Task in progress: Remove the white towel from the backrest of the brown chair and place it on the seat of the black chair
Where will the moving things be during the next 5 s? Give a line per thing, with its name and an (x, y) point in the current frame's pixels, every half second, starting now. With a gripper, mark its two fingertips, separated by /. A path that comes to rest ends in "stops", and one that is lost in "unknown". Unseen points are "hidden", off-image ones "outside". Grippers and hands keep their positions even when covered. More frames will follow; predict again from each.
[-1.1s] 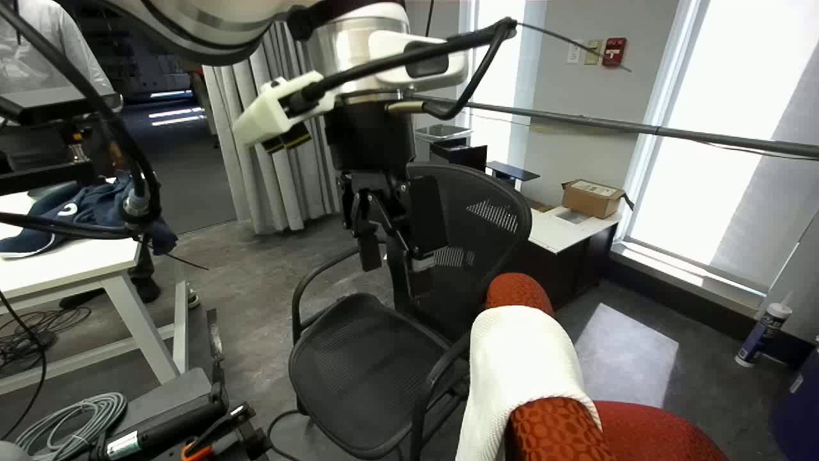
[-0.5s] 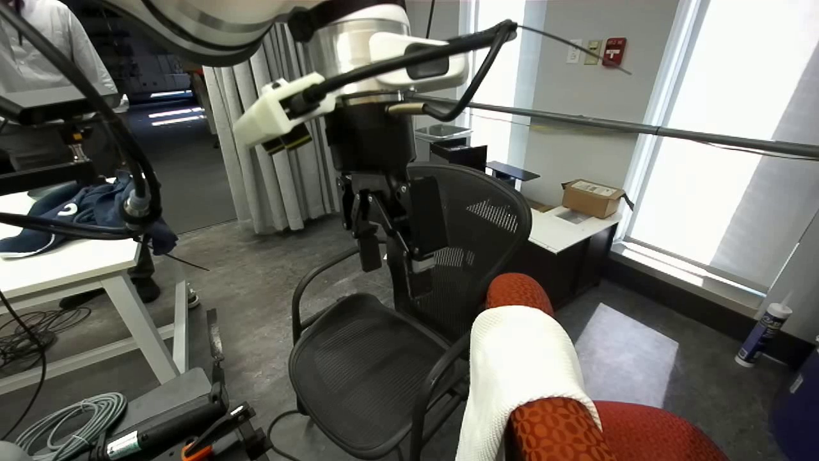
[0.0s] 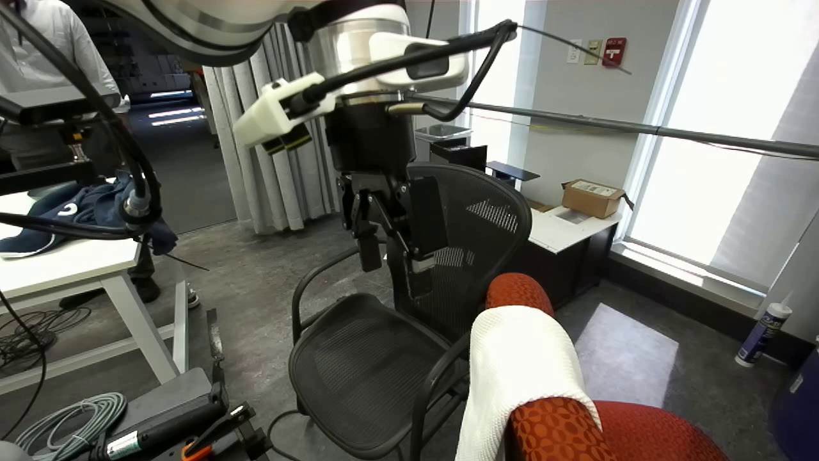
white towel: (522, 382) (522, 382) (522, 382) (522, 382) (522, 382) (522, 382) (522, 382) (522, 382) (522, 382) (525, 385) (532, 398)
black two-finger gripper: (372, 269)/(422, 293) (372, 269)/(422, 294) (372, 270)/(422, 294) (374, 269)/(425, 293) (401, 253)/(462, 267) (438, 252)/(500, 252) (449, 258)/(509, 261) (477, 279)/(532, 292) (526, 314)/(594, 332) (552, 347)/(627, 371) (541, 356)/(590, 378)

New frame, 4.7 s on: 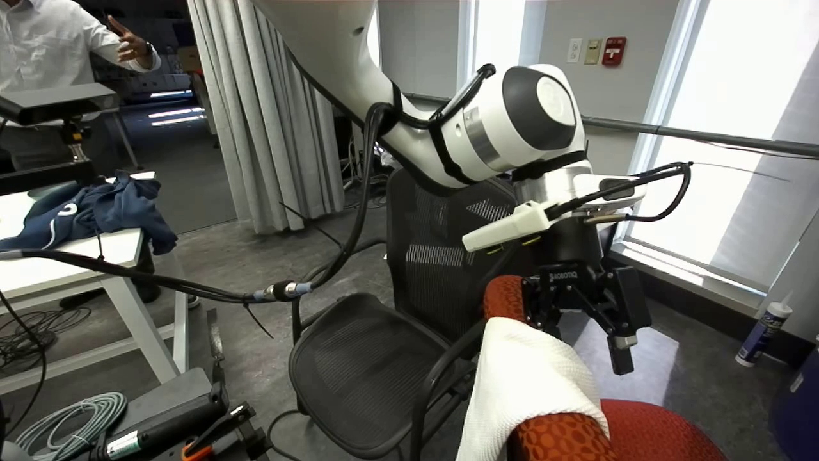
white towel: (527, 388) (534, 404) (510, 393) (483, 381) (460, 370) (448, 358) (445, 348) (381, 349) (288, 320) (286, 314) (312, 344)
black two-finger gripper: (548, 348)/(623, 373) (538, 360)/(574, 381) (493, 350)/(516, 365) (446, 339)/(458, 347) (395, 325)/(399, 328) (337, 303)/(342, 305) (297, 292)/(302, 293) (268, 278)/(273, 279) (262, 241)/(265, 243) (269, 227)/(274, 228) (287, 228)/(301, 231)

